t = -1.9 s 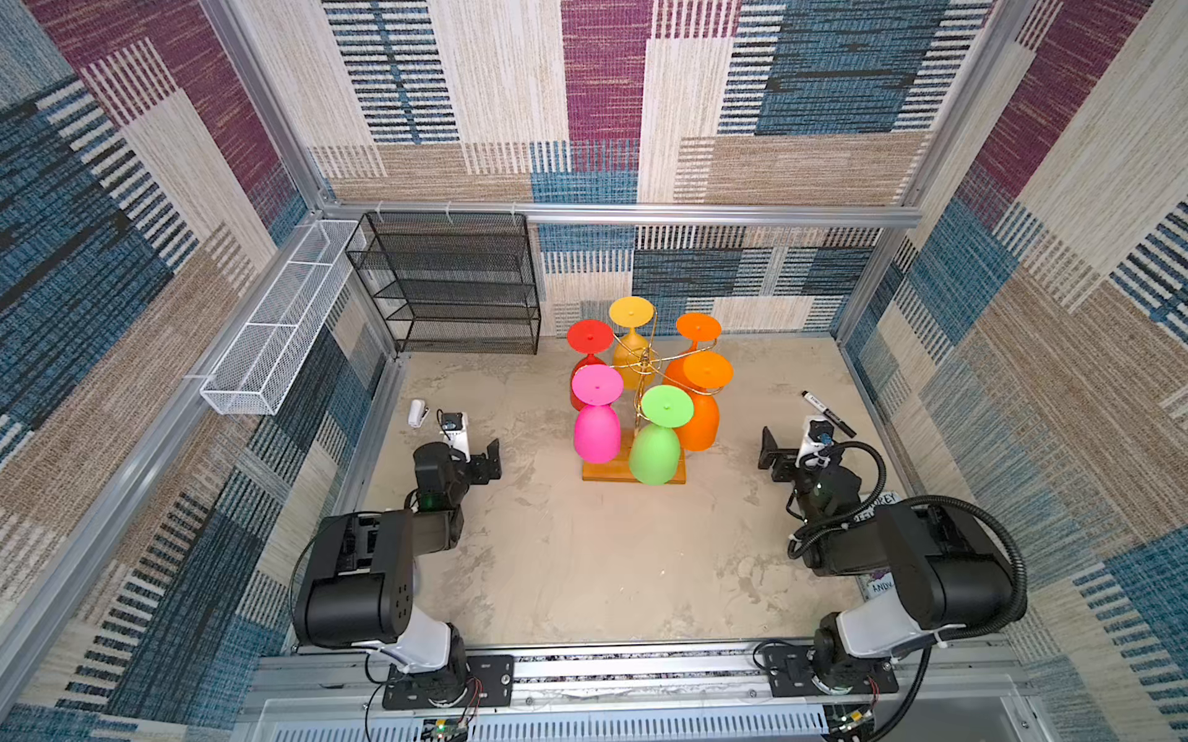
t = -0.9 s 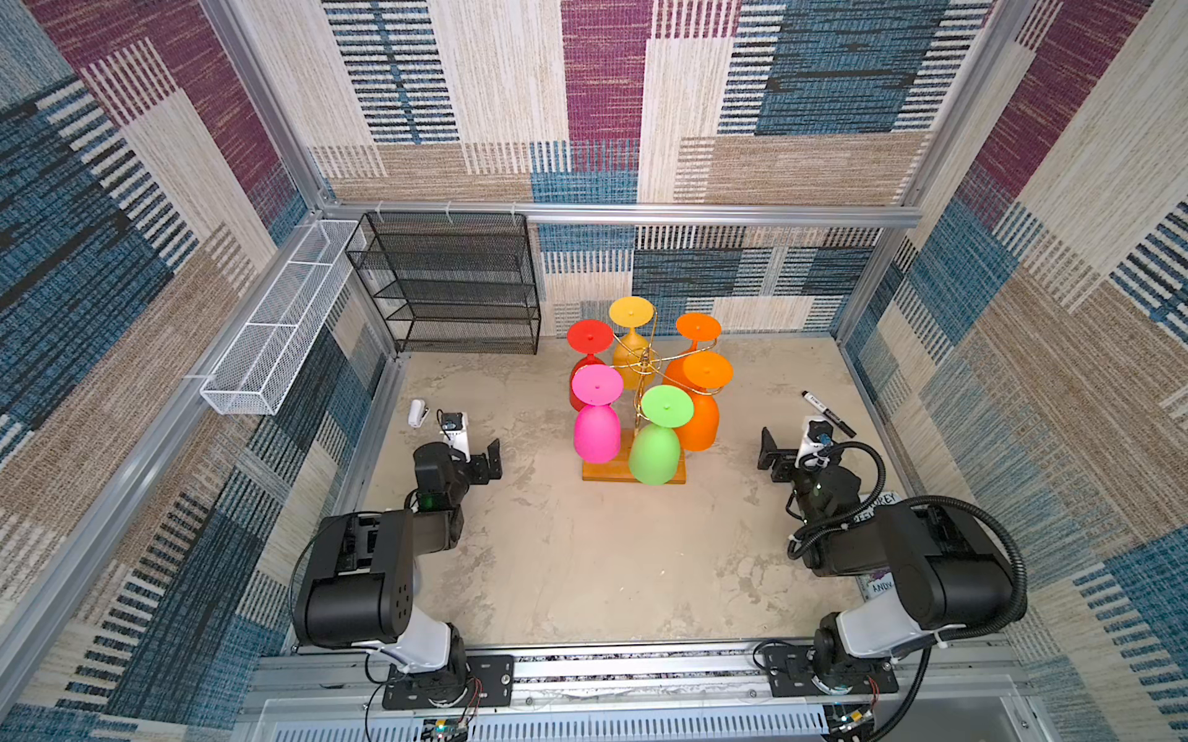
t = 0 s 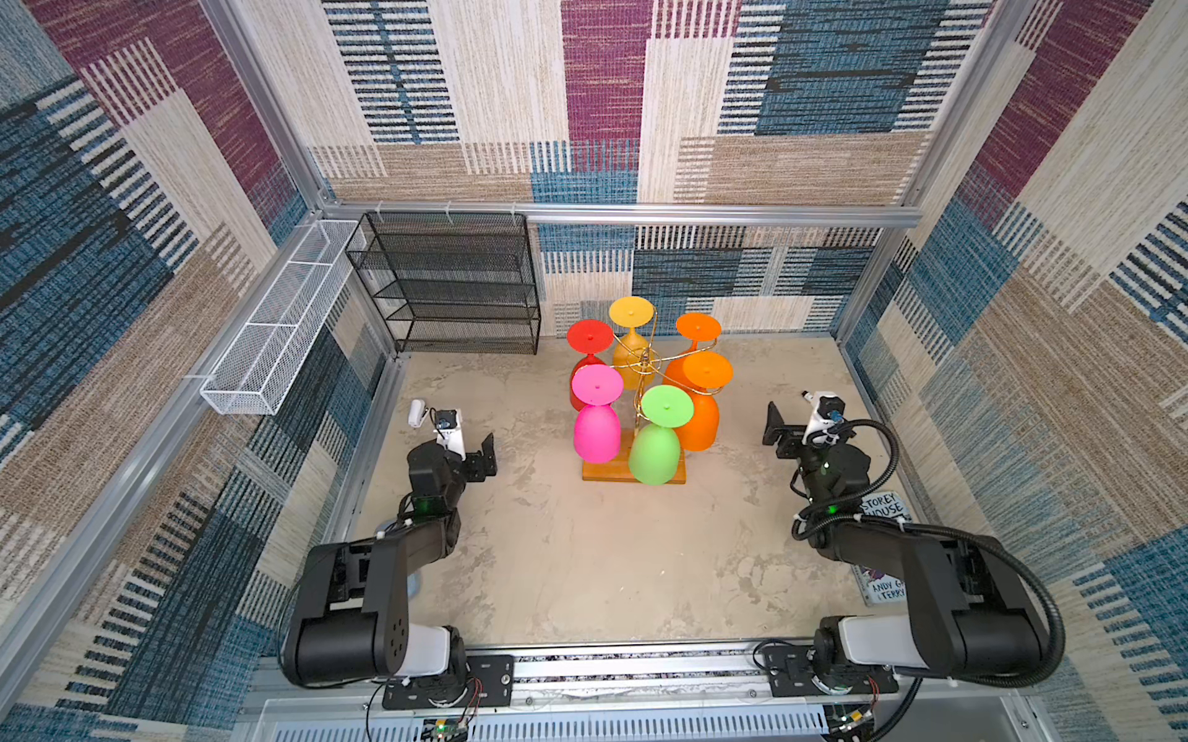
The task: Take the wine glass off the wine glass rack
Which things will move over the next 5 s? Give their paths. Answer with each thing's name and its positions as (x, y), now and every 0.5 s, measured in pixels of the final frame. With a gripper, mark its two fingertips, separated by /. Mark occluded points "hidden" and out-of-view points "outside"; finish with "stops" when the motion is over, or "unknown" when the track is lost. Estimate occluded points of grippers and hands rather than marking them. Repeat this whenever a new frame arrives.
robot's left gripper: (449, 437)/(492, 437) (442, 402)/(490, 398) (446, 386)/(489, 380) (466, 406)/(507, 405) (471, 410)/(511, 410) stops
robot's right gripper: (772, 405)/(821, 406) (795, 365)/(843, 369) (767, 311)/(783, 316) (745, 328)/(749, 338) (727, 324)/(731, 336) (715, 319)/(719, 331) (709, 320)/(713, 328) (711, 318)/(714, 323) (710, 317)/(711, 320) (710, 312)/(710, 312) (719, 308)/(719, 309)

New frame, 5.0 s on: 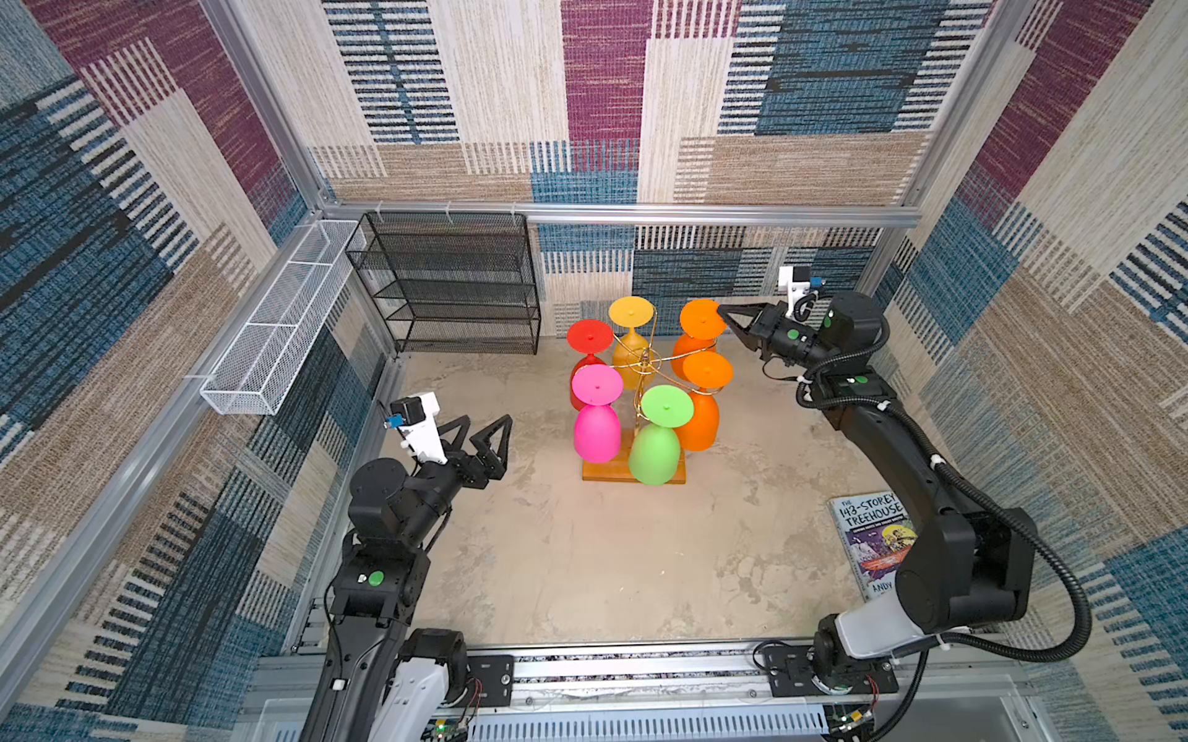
orange plastic wine glass: (696, 341) (698, 350) (687, 352) (681, 341) (696, 326) (750, 308) (758, 300) (688, 324) (651, 336) (635, 340) (621, 343)
robot's left gripper: (470, 418)/(509, 418) (468, 418)/(508, 418) (468, 419)/(508, 419) (468, 419)/(508, 419) (468, 420)/(508, 420) (462, 407)/(504, 410) (516, 341)/(539, 358) (578, 305)/(577, 322) (601, 321)/(596, 342) (605, 338)/(602, 350) (598, 353)/(596, 356)
robot's right gripper: (719, 308)/(719, 309) (724, 321)/(724, 322) (709, 325)/(709, 326) (701, 308)/(701, 309) (707, 292)/(707, 293) (782, 287)/(782, 287) (831, 298)/(831, 297) (760, 338)/(759, 337) (725, 344)/(724, 343) (705, 333)/(704, 333) (710, 319)/(703, 314)

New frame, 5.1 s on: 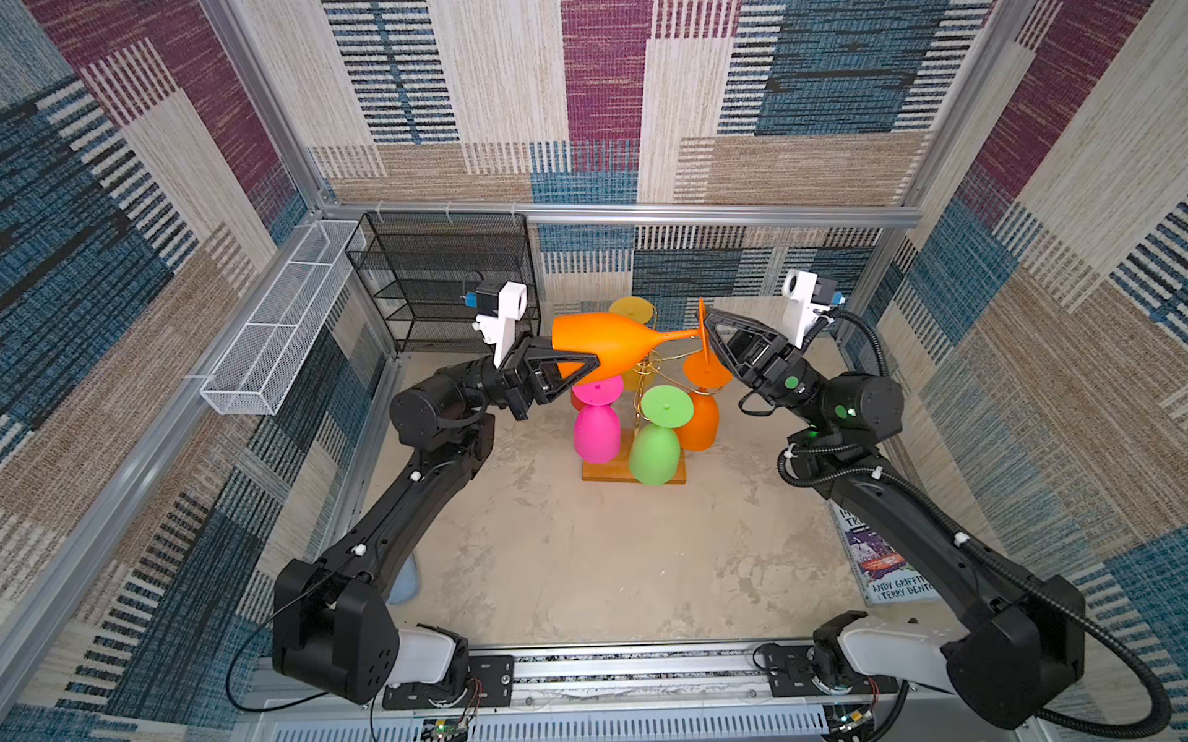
orange plastic wine glass: (618, 343) (616, 336) (670, 399) hidden hidden (653, 546) stops
robot's left gripper: (597, 356)/(596, 357) (598, 353)/(597, 354) (655, 424)/(655, 426) (692, 532)/(692, 534) (667, 557)/(668, 559) (660, 569)/(660, 571) (658, 574)/(659, 576) (656, 550)/(659, 572) (646, 503)/(652, 532) (575, 444)/(600, 479) (529, 420)/(565, 448)
robot's right gripper: (709, 318)/(700, 311) (754, 303)/(775, 295) (809, 320)/(853, 334) (819, 339)/(869, 361) (804, 346)/(855, 367) (801, 352)/(850, 370) (795, 352)/(843, 370) (789, 357)/(836, 373) (784, 355)/(820, 368) (748, 361)/(763, 370) (733, 367)/(740, 374)

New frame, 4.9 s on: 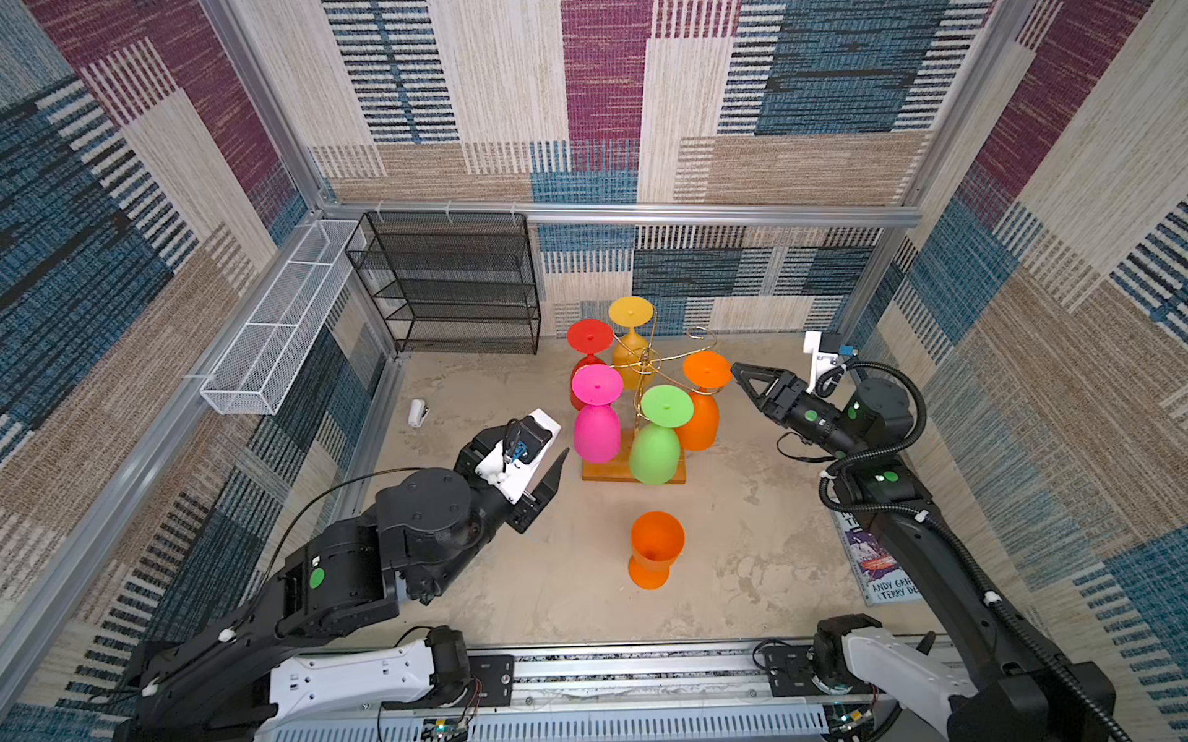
orange plastic wine glass: (700, 404) (700, 404) (700, 404) (698, 404) (701, 390) (703, 384) (711, 383) (710, 391) (694, 401) (689, 388) (689, 373)
robot's right gripper: (734, 367)/(742, 375) (729, 358)/(733, 364) (716, 362)/(720, 366) (718, 359)/(721, 363) (719, 358)/(720, 360) (719, 358)/(719, 358) (733, 356)/(733, 356) (731, 366)/(731, 366) (712, 372)/(712, 373) (705, 359)/(705, 359) (706, 342)/(707, 343)

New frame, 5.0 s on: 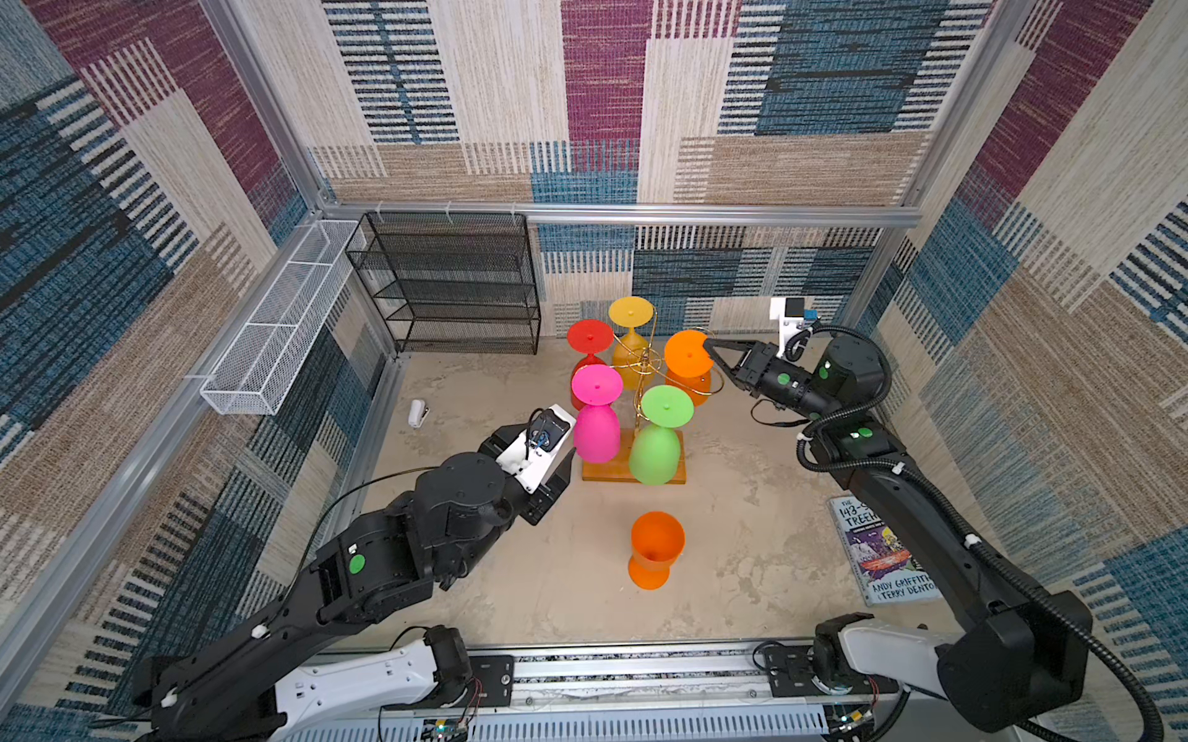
orange plastic wine glass: (689, 373) (716, 366) (768, 353) (771, 343) (738, 349) (701, 358) (670, 364) (660, 361) (650, 357) (649, 361) (668, 374)
robot's left gripper: (541, 423)/(573, 450) (540, 425)/(572, 452) (543, 420)/(576, 447) (597, 383)/(622, 410) (618, 345)/(624, 365) (621, 337)/(616, 354) (626, 348)/(619, 365) (619, 357)/(616, 364) (613, 368)/(612, 370) (609, 378)/(608, 380) (623, 383)/(622, 385)
robot's right gripper: (706, 342)/(707, 343) (733, 338)/(734, 338) (797, 335)/(798, 335) (823, 343)/(823, 342) (788, 374)/(786, 373) (769, 382)/(767, 381) (742, 372)/(740, 370) (745, 360)/(744, 359) (743, 350)/(727, 336) (760, 325)/(767, 322) (831, 338)/(856, 349)

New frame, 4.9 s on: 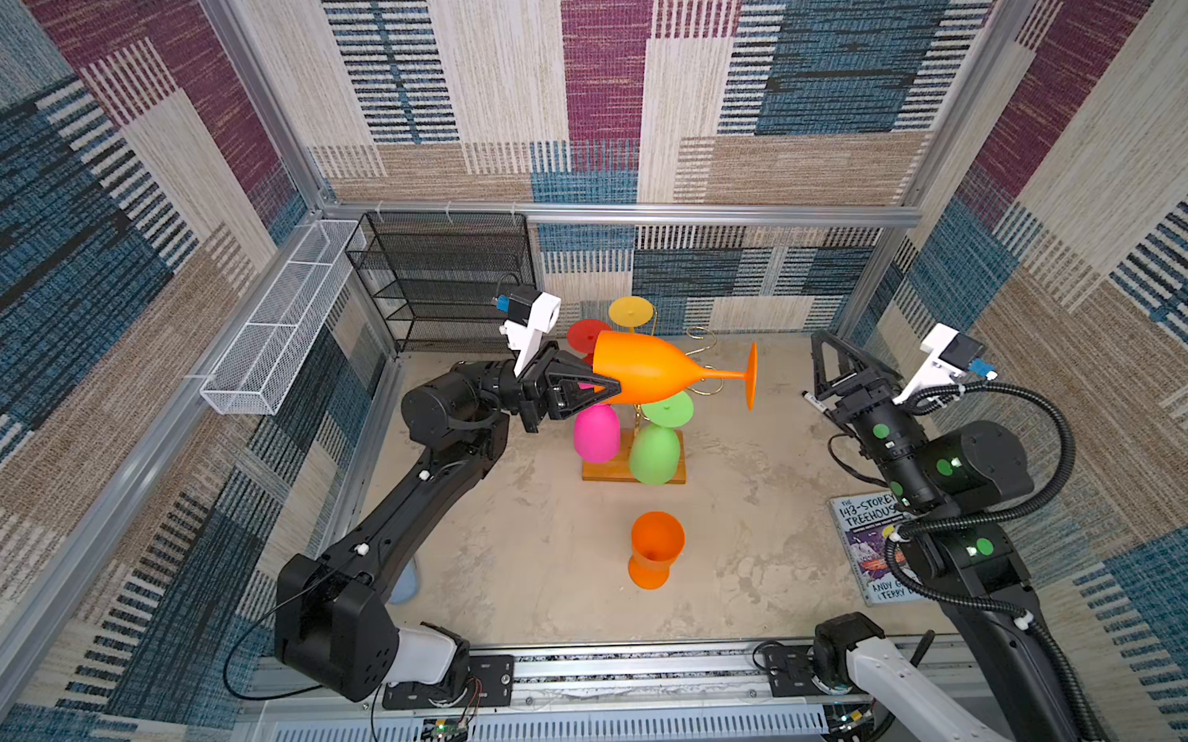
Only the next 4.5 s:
orange plastic wine glass: (659, 369) (704, 394) (719, 449) (713, 483) (710, 509) (712, 543) (713, 548) (703, 538) stops
robot's left gripper: (620, 384)/(619, 386) (677, 377)/(678, 379) (714, 485)/(714, 488) (707, 511)/(707, 515) (713, 529)/(713, 533) (729, 564)/(729, 567) (724, 572)/(723, 575) (716, 557)/(716, 560) (717, 552)/(717, 555) (716, 542)/(716, 556)
robot's right gripper: (817, 333)/(840, 342) (829, 344)/(858, 357) (841, 346)/(876, 365) (832, 351)/(871, 371) (825, 354)/(863, 373) (818, 360)/(857, 380) (818, 366)/(856, 386) stops

